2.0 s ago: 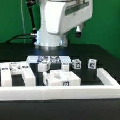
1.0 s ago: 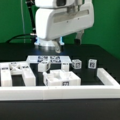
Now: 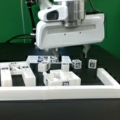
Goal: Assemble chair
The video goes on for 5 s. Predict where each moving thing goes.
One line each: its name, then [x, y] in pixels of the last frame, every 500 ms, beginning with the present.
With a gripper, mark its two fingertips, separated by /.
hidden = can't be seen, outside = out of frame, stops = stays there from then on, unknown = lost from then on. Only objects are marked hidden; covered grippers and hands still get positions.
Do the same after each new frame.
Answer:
white chair seat: [62, 79] [62, 79] [60, 79] [59, 79] [59, 79] [64, 79] [70, 80] [78, 82] [83, 82] [84, 82] [84, 82]
gripper: [61, 60]/[81, 57] [62, 72]/[81, 68] [62, 79]/[80, 75] [64, 79]/[76, 77] [70, 78]/[71, 78] [71, 78]/[72, 78] [85, 79]/[86, 79] [92, 82]/[93, 81] [96, 82]/[97, 82] [97, 82]/[98, 82] [97, 81]/[98, 81]

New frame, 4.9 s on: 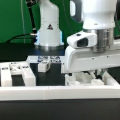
gripper: [97, 81]/[98, 81] [89, 73]/[105, 71] [80, 65]/[99, 62] [68, 61]/[87, 59] [61, 61]/[80, 59] [53, 61]/[72, 60] [54, 62]/[73, 60] [56, 62]/[74, 61] [57, 64]/[74, 62] [57, 67]/[74, 66] [57, 69]/[73, 68]

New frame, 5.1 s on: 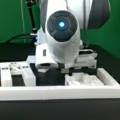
white chair leg: [65, 67] [67, 64] [68, 62] [70, 59] [73, 57] [77, 54] [77, 58] [85, 58] [91, 60] [94, 63] [96, 66]
gripper: [59, 69]/[71, 68] [61, 69]/[69, 68] [64, 59]/[72, 58] [65, 60]/[73, 59] [69, 54]/[78, 53] [72, 48]/[82, 47] [71, 48]/[82, 47] [84, 47]/[94, 46] [85, 47]/[96, 46] [89, 51]/[99, 50] [93, 56]/[103, 55]

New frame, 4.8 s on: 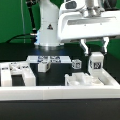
white chair leg: [96, 65] [97, 68] [98, 70] [98, 70] [98, 71] [98, 71] [98, 71] [98, 71] [98, 71] [98, 71] [97, 71]
gripper: [91, 55]/[101, 54] [93, 58]/[103, 57] [93, 60]/[103, 59] [93, 60]/[103, 59] [86, 60]/[107, 59] [86, 53]/[108, 52] [91, 59]/[112, 56] [83, 64]/[105, 61] [82, 65]/[105, 62] [86, 65]/[106, 63] [91, 65]/[101, 63]

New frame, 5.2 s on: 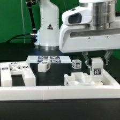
white chair seat: [83, 82] [90, 81] [91, 82] [93, 82] [94, 82] stops
white chair leg: [97, 71] [101, 71] [103, 71] [105, 71] [106, 71] [105, 71] stops
gripper: [91, 64]/[102, 64] [96, 64]/[106, 65] [101, 63]/[109, 66] [103, 63]/[108, 66] [106, 63]/[108, 66] [105, 62]/[111, 68] [101, 62]/[117, 66] [96, 63]/[118, 65] [94, 64]/[117, 64] [99, 65]/[111, 64] [100, 64]/[110, 65]

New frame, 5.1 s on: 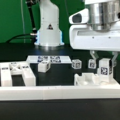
gripper: [100, 64]/[110, 65] [102, 64]/[108, 67] [103, 64]/[106, 67] [101, 62]/[110, 68] [97, 62]/[116, 66] [94, 64]/[118, 65] [96, 65]/[119, 64] [102, 64]/[113, 64] [102, 64]/[113, 65] [103, 64]/[111, 66] [104, 64]/[109, 66]

